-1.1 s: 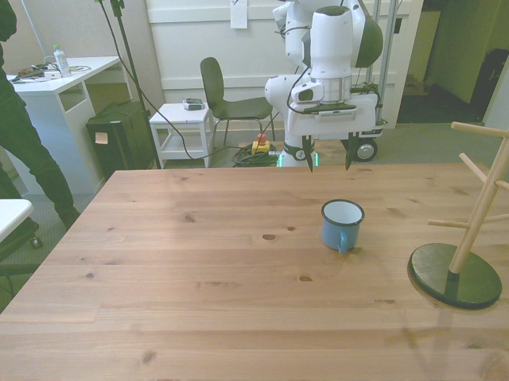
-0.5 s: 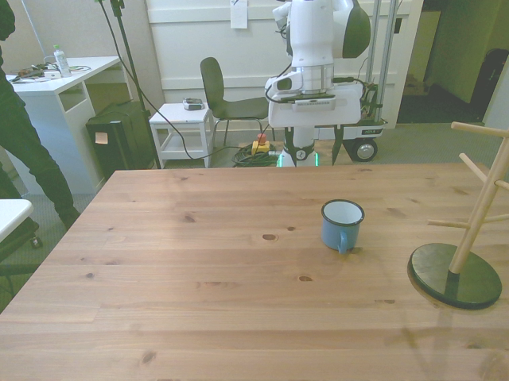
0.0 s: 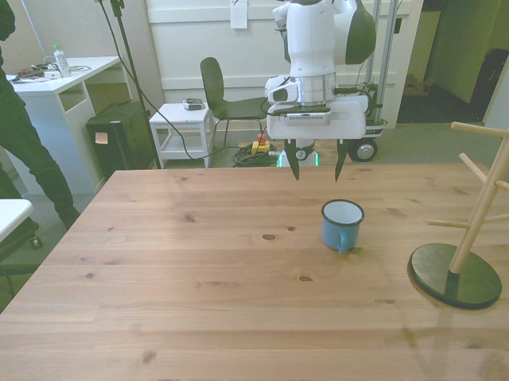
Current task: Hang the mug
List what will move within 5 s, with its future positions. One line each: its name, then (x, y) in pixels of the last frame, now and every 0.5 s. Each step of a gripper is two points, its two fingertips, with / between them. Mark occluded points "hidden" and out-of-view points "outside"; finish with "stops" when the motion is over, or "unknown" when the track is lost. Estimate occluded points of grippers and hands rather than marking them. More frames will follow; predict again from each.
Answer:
blue mug: (342, 225) (342, 225) (342, 225) (342, 225) (343, 225) (348, 226) (349, 220) (347, 207) (367, 198) (387, 191) (398, 194)
robot gripper: (297, 180)/(336, 182) (307, 192)/(346, 196) (306, 206)/(345, 211) (313, 217)/(354, 223) (319, 219)/(349, 223) (325, 222)/(339, 222) (326, 217)/(334, 215) (324, 208)/(330, 203) (345, 199)/(351, 193) (363, 192)/(371, 185) (375, 194)/(383, 187)

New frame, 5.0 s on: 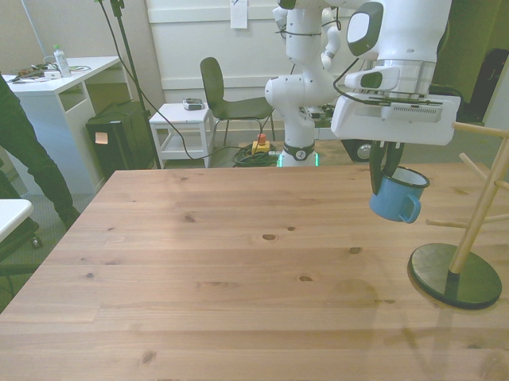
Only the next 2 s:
blue mug: (398, 194) (409, 199) (419, 206) (414, 223) (437, 233)
robot gripper: (375, 194)/(383, 187) (387, 201)/(394, 193) (397, 207)/(404, 199) (392, 209)/(396, 208) (382, 206)/(402, 208)

